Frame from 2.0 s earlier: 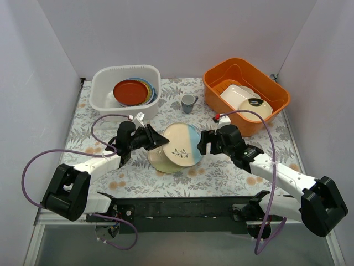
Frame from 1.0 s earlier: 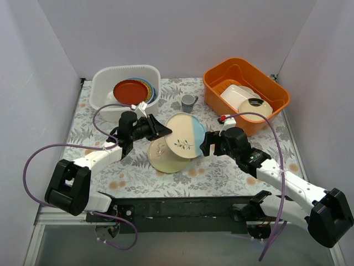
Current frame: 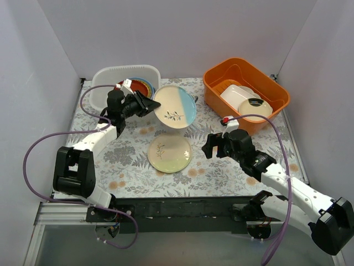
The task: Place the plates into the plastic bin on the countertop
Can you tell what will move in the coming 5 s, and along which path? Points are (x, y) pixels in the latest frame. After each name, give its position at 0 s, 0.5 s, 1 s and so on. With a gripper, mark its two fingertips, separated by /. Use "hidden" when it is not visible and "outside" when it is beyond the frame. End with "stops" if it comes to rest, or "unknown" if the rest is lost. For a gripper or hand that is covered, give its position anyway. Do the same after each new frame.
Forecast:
cream and blue plate: (175, 106) (168, 93) (160, 88) (149, 85) (139, 82) (134, 83) (134, 89) (134, 90) stops
robot's left gripper: (159, 105)/(160, 103) (151, 93)/(152, 91) (144, 89)/(145, 88) (135, 87)/(136, 85) (123, 85)/(124, 83) (119, 86)/(120, 83) (121, 94)/(122, 92) (120, 93)/(121, 91) (120, 94)/(120, 91) (114, 95)/(118, 81) (102, 85)/(111, 69)
robot's right gripper: (203, 147)/(219, 143) (202, 152)/(218, 147) (202, 155)/(217, 150) (202, 155)/(217, 150) (201, 156)/(217, 151) (201, 156)/(217, 151) (201, 156)/(217, 151) (201, 157)/(217, 152) stops

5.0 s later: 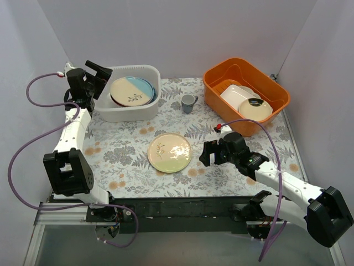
cream and green plate: (170, 152) (170, 152) (170, 152) (170, 152) (170, 152) (170, 152) (169, 157) (169, 157) (172, 157) (174, 157) (175, 158)
robot's left gripper: (102, 86)/(111, 70) (111, 85)/(122, 71) (127, 106)/(140, 96) (129, 125)/(142, 115) (134, 145)/(146, 135) (137, 152)/(149, 142) (142, 155)/(152, 146) (147, 160)/(156, 151) (151, 163)/(157, 154) (155, 163)/(161, 154) (162, 162)/(165, 155)
robot's right gripper: (200, 158)/(215, 153) (199, 158)/(214, 153) (198, 159)/(212, 155) (195, 159)/(209, 154) (190, 157)/(203, 153) (188, 151)/(192, 150) (189, 149)/(190, 148) (189, 149)/(190, 149) (190, 147)/(190, 147) stops

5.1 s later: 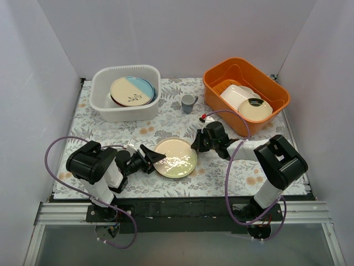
cream and green plate: (175, 158) (175, 158) (176, 159) (175, 159) (174, 158) (173, 156) (171, 151) (170, 145) (173, 130) (172, 118) (164, 103)
robot's left gripper: (163, 163)/(166, 156) (163, 162)/(164, 161) (163, 163)/(164, 162) (162, 163)/(163, 161) (161, 162)/(162, 160) (160, 159)/(161, 158) (159, 153)/(160, 152) (158, 148)/(159, 147) (161, 133)/(163, 132) (162, 122)/(164, 121) (150, 107)/(152, 106)
robot's right gripper: (192, 147)/(192, 146) (192, 147)/(193, 147) (193, 150)/(195, 150) (189, 155)/(201, 152) (189, 155)/(203, 151) (190, 153)/(204, 149) (192, 152)/(207, 147) (194, 153)/(209, 148) (196, 155)/(210, 151) stops

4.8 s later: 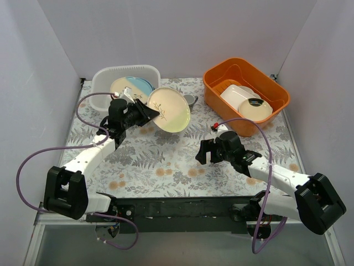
cream and green plate: (169, 110) (153, 89) (140, 78) (134, 74) (132, 78) (131, 83) (130, 87) stops
robot's left gripper: (157, 113)/(158, 112) (143, 95)/(144, 94) (131, 86)/(132, 84) (123, 80)/(124, 78) (121, 83)/(122, 81) (122, 90)/(123, 88) (116, 94)/(122, 82) (105, 83)/(115, 69) (120, 81)/(133, 71) (141, 105)/(156, 100) (140, 135)/(156, 129)
robot's right gripper: (196, 157)/(211, 153) (196, 158)/(211, 155) (196, 159)/(211, 156) (197, 160)/(211, 157) (197, 159)/(211, 156) (197, 160)/(212, 156) (196, 159)/(211, 155) (197, 156)/(211, 153) (198, 157)/(213, 153) (201, 150)/(217, 146) (205, 149)/(222, 145)

